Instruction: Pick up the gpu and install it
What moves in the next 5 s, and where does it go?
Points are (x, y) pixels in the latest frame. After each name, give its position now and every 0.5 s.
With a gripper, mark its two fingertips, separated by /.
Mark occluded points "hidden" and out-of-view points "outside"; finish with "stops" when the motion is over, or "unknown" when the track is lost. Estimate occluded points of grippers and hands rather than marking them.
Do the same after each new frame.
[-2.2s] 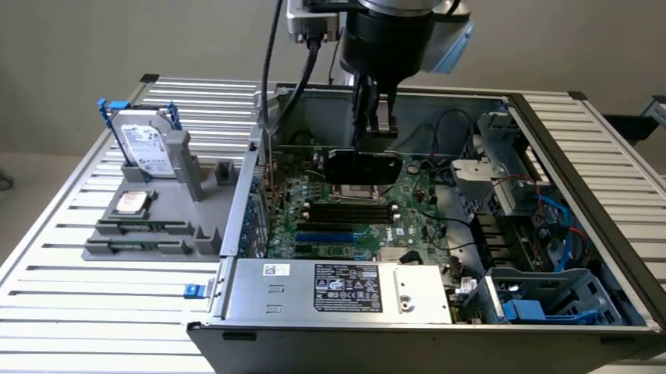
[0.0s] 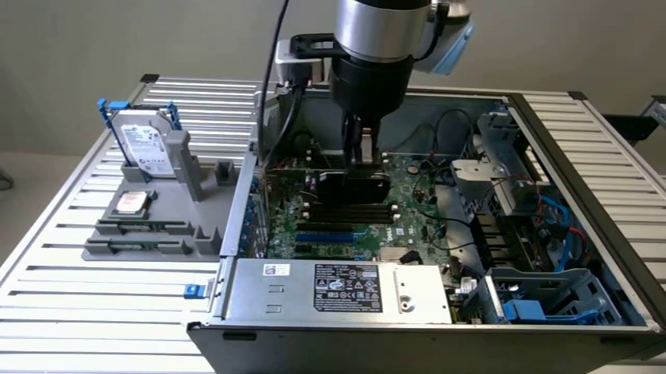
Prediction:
graphics card: (328, 186) (327, 190) (326, 195) (325, 199) (324, 203) (323, 207) (322, 211) (321, 214) stops
gripper: (349, 174)/(350, 183) (348, 178)/(349, 188) (348, 183)/(349, 192) (347, 188)/(348, 197) (346, 192)/(347, 201) (346, 196)/(346, 206) (345, 199)/(345, 209) (343, 203)/(344, 212) stops

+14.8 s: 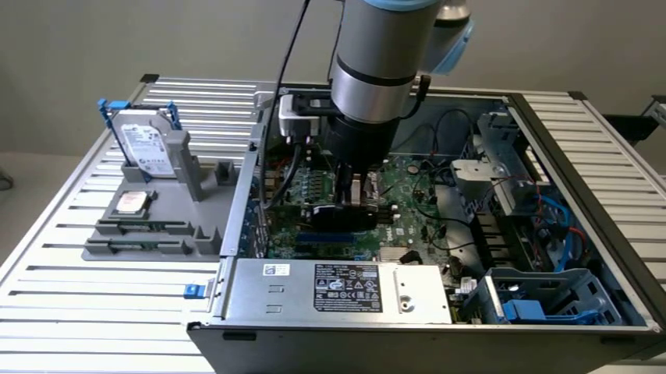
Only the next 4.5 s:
graphics card: (321, 217) (321, 217) (321, 217) (321, 217) (321, 217) (321, 217) (321, 217) (319, 218) (245, 207) (201, 201)
gray parts tray with components: (161, 213) (161, 213) (161, 213) (161, 213) (161, 213) (161, 213) (161, 213) (161, 213) (153, 216) (149, 218)
gripper: (339, 206)/(340, 215) (339, 206)/(340, 215) (339, 206)/(340, 215) (339, 206)/(340, 215) (339, 206)/(340, 215) (339, 206)/(340, 215) (339, 197)/(341, 222) (339, 184)/(343, 230) stops

